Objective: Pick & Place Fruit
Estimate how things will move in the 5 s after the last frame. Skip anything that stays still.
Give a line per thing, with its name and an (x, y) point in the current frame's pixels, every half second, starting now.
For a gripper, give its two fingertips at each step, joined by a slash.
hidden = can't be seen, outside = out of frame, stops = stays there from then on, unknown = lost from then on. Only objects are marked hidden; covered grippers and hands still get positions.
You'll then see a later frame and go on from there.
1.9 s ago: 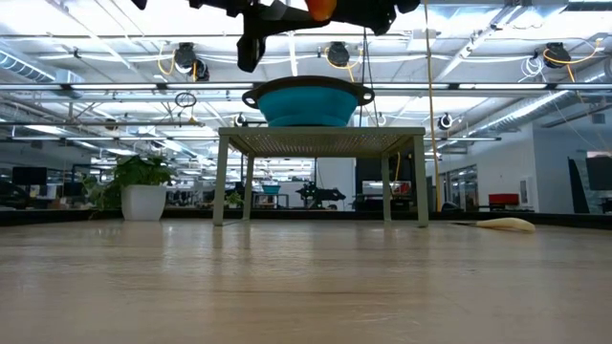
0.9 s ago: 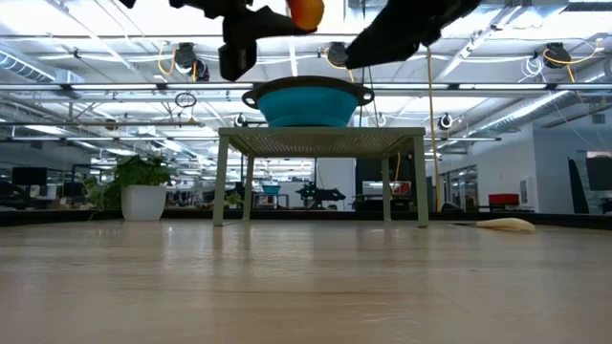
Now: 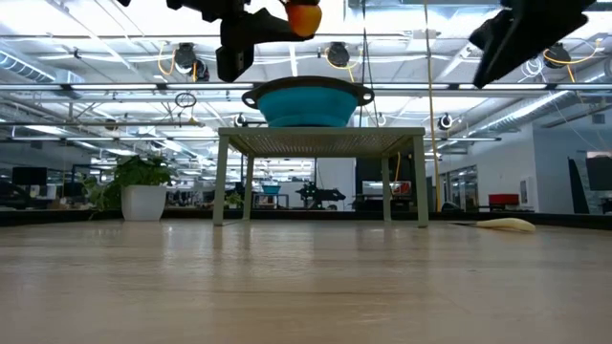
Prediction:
orange-red fruit: (304, 18) (299, 14) (294, 6) (289, 18) (285, 36) (292, 48) (302, 56) (302, 51) hidden hidden hidden
robot's left gripper: (312, 29)/(315, 2) (313, 24)/(318, 3) (297, 9)/outside (297, 22)/(303, 17) (292, 42)/(297, 40) (293, 49)/(299, 46) (307, 58)/(313, 57) (305, 57)/(311, 55) (311, 84)/(316, 83) (301, 101)/(306, 100) (297, 106)/(303, 104)
robot's right gripper: (486, 81)/(475, 87) (538, 76)/(537, 76) (569, 51)/(569, 51) (576, 2)/(575, 2) outside outside (523, 14)/(523, 14) (459, 59)/(459, 59) (451, 67)/(451, 67) stops

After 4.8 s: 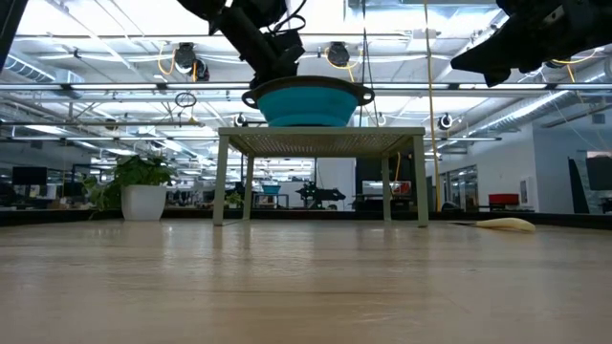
robot's left gripper: (299, 104)/(305, 102) (296, 108)/(302, 105) (294, 109)/(302, 106) (299, 84)/(308, 79) (294, 77)/(303, 72) (298, 73)/(307, 69) (296, 60)/(299, 57) (295, 39)/(295, 39) (276, 11)/(276, 10) (226, 11)/(226, 11) (173, 21)/(173, 21)
robot's right gripper: (451, 65)/(451, 65) (451, 65)/(451, 65) (451, 66)/(451, 66) (451, 66)/(451, 66) (451, 66)/(451, 66) (451, 66)/(451, 66) (452, 68)/(451, 68) (454, 75)/(454, 75) (453, 73)/(453, 74) (451, 75)/(451, 75) (448, 81)/(448, 81)

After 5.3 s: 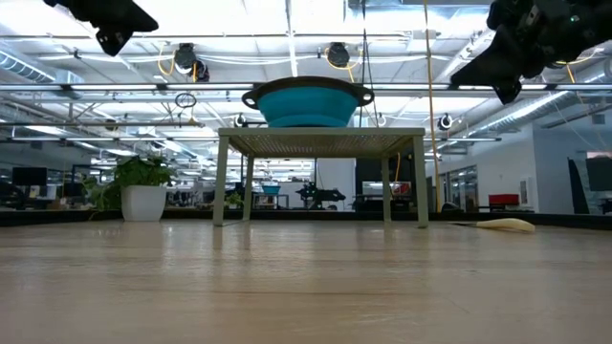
robot's left gripper: (159, 26)/(158, 26) (149, 35)/(149, 35) (146, 50)/(146, 50) (145, 48)/(145, 47) (133, 34)/(133, 33) (128, 42)/(127, 41) stops
robot's right gripper: (450, 83)/(450, 83) (462, 76)/(462, 76) (474, 81)/(474, 81) (483, 93)/(483, 93) (499, 111)/(499, 111) (512, 127)/(512, 127) (522, 152)/(522, 152) (530, 177)/(535, 177) (521, 194)/(538, 194) (497, 209)/(517, 211) (492, 217)/(514, 219)

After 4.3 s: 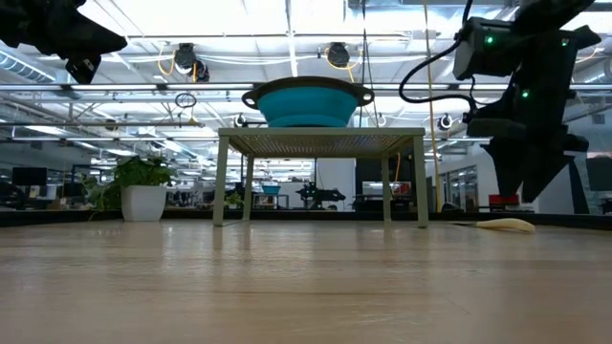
knife with cream handle: (497, 225) (497, 225) (497, 225) (498, 225) (502, 225) (502, 225) (495, 214) (487, 192) (470, 153) (430, 97) (426, 79)
robot's right gripper: (509, 202)/(530, 201) (497, 218)/(518, 219) (491, 218)/(513, 220) (497, 234)/(521, 234) (512, 241)/(528, 240) (517, 241)/(526, 241) (501, 221)/(511, 222) (486, 197)/(495, 200) (470, 160)/(478, 165) (429, 98)/(433, 106) (418, 68)/(421, 76)

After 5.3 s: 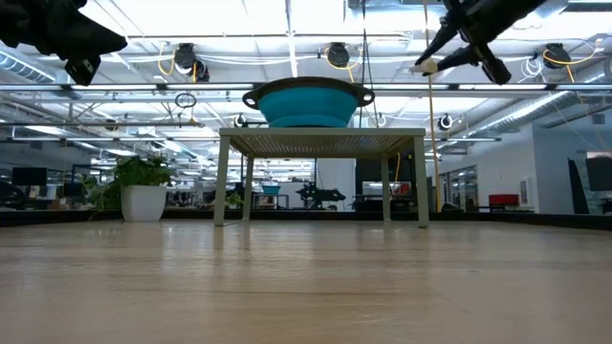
knife with cream handle: (424, 68) (416, 78) (409, 101) (400, 112) (392, 122) (388, 125) (386, 126) hidden hidden hidden hidden
robot's right gripper: (416, 68)/(421, 75) (415, 80)/(422, 84) (405, 103)/(412, 107) (392, 114)/(399, 118) (385, 124)/(392, 127) (379, 132)/(386, 135) (378, 131)/(385, 135) (374, 130)/(385, 135) (382, 113)/(387, 116) (398, 79)/(398, 79) (407, 44)/(407, 44)

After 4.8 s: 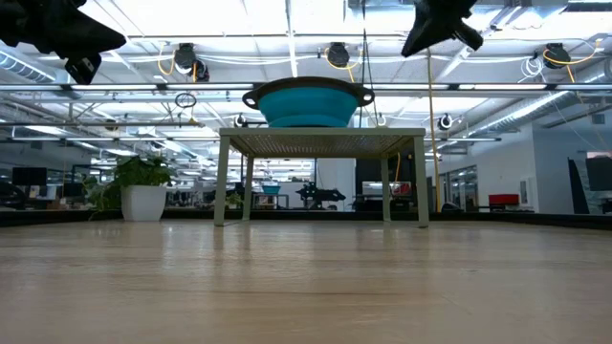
robot's left gripper: (125, 42)/(124, 40) (125, 42)/(124, 40) (125, 42)/(124, 40) (125, 42)/(124, 40) (125, 44)/(123, 42) (125, 42)/(123, 40) (126, 36)/(124, 35) (139, 66)/(137, 65) (141, 78)/(140, 77) (137, 84)/(135, 83) (137, 87)/(136, 86)
robot's right gripper: (403, 58)/(403, 58) (413, 33)/(413, 33) (438, 50)/(438, 50) (467, 47)/(467, 47) (496, 50)/(496, 50) (493, 73)/(493, 73) (495, 99)/(495, 99) (496, 103)/(496, 103) (500, 116)/(499, 116) stops

